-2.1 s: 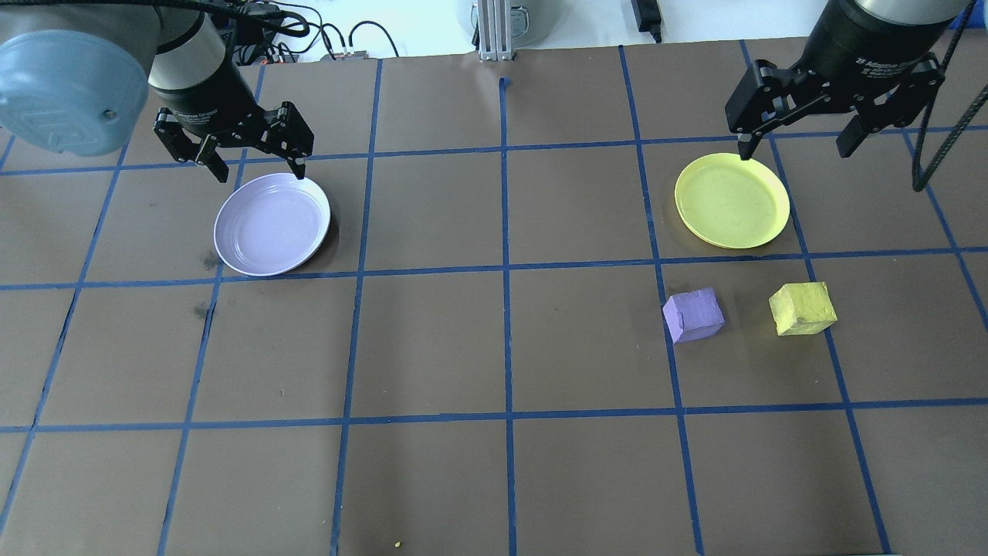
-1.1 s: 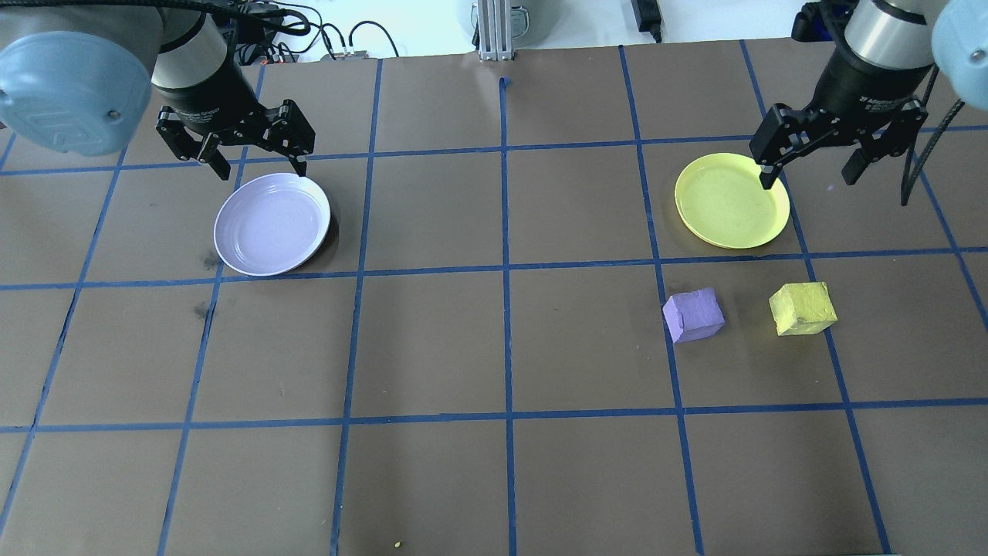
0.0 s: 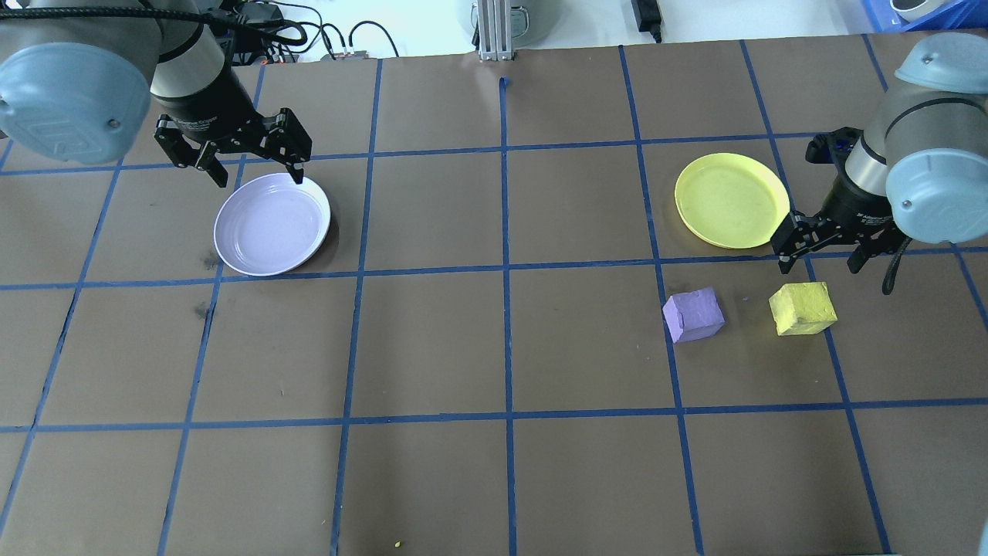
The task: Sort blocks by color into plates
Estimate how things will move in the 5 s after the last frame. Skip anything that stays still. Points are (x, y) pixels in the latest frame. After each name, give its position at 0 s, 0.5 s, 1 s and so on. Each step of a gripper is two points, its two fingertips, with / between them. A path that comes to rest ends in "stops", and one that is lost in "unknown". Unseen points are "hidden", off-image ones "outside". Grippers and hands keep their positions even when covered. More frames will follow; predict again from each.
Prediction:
yellow block: (803, 309) (803, 309) (803, 309) (802, 307) (801, 293) (811, 225) (781, 178) (750, 184) (744, 190) (743, 190) hidden
robot's right gripper: (786, 271)/(851, 271) (778, 284)/(841, 284) (774, 313)/(829, 313) (801, 326)/(804, 326) (805, 296)/(806, 296) (812, 228)/(812, 228) (766, 186)/(777, 185) (723, 198)/(779, 194) (724, 186)/(783, 183) (676, 215)/(740, 212) (665, 289)/(726, 286)

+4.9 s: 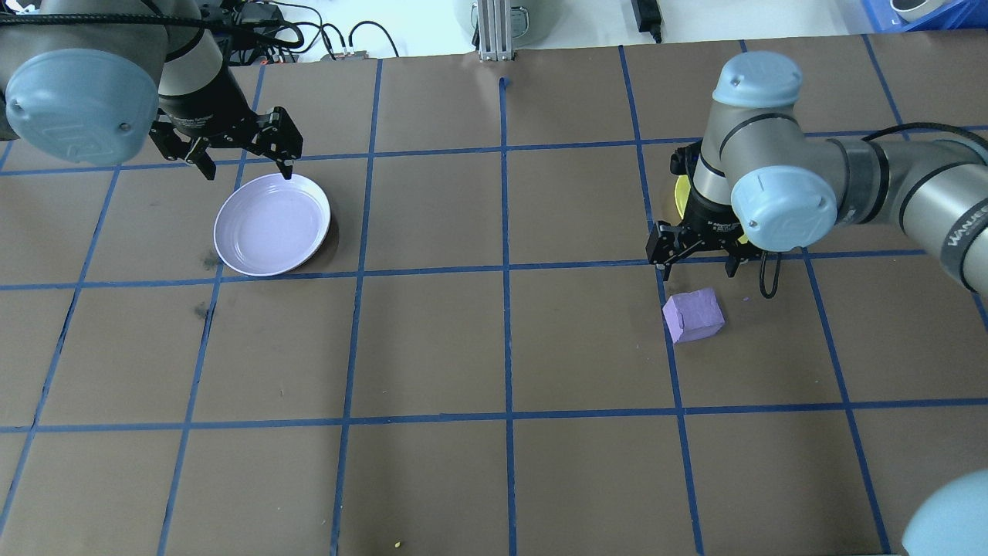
purple block: (693, 315) (693, 315) (690, 312) (675, 264) (578, 248) (519, 260) (440, 308) stops
robot's left gripper: (216, 174)/(288, 174) (216, 171)/(287, 170) (218, 170)/(289, 169) (218, 167)/(289, 166) (212, 168)/(284, 167) (211, 172)/(283, 171) (211, 173)/(282, 172) (210, 178)/(282, 177) (223, 182)/(293, 181) (320, 221)/(385, 224) (364, 277)/(425, 282)
robot's right gripper: (667, 272)/(729, 269) (673, 313)/(711, 309) (690, 324)/(693, 324) (681, 271)/(683, 271) (575, 254)/(577, 254) (473, 281)/(477, 283) (411, 300)/(466, 319) (407, 292)/(462, 310) (493, 232)/(556, 237) (628, 186)/(705, 180) (687, 134)/(779, 123)

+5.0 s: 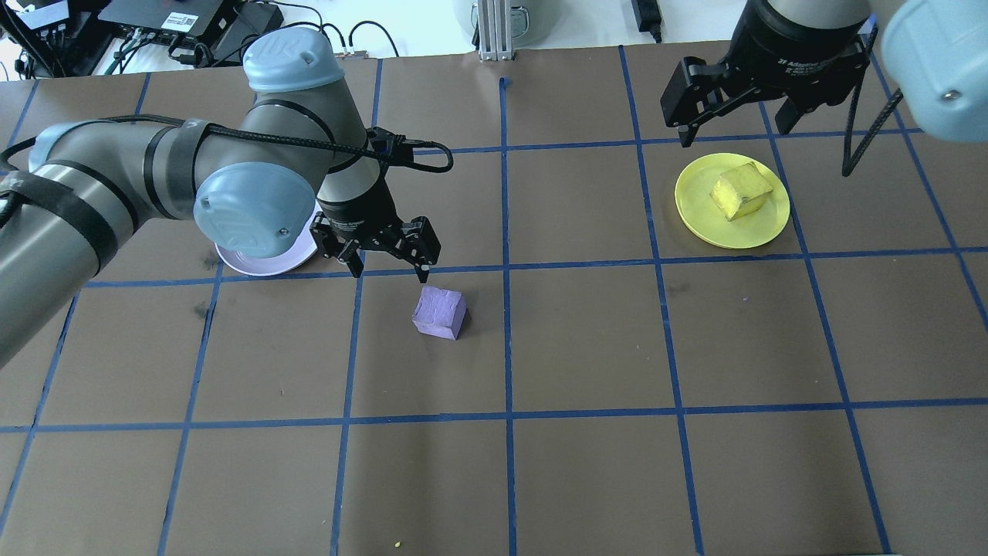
purple block: (440, 312) (440, 312) (440, 312) (440, 312) (440, 312) (440, 311) (437, 303) (396, 268) (308, 217) (263, 203) (276, 210)
robot's left gripper: (363, 276)/(424, 281) (395, 290)/(453, 295) (403, 298)/(458, 304) (405, 304)/(460, 310) (407, 309)/(461, 313) (438, 313)/(440, 313) (441, 305)/(441, 305) (410, 274)/(410, 274) (304, 210)/(304, 210) (241, 196)/(283, 203) (232, 193)/(282, 199)
robot's right gripper: (686, 136)/(778, 125) (689, 128)/(783, 117) (699, 132)/(791, 123) (710, 151)/(801, 145) (709, 154)/(798, 148) (703, 159)/(789, 153) (702, 162)/(788, 156) (702, 164)/(788, 158) (702, 163)/(787, 157) (700, 158)/(786, 152) (693, 142)/(780, 137)

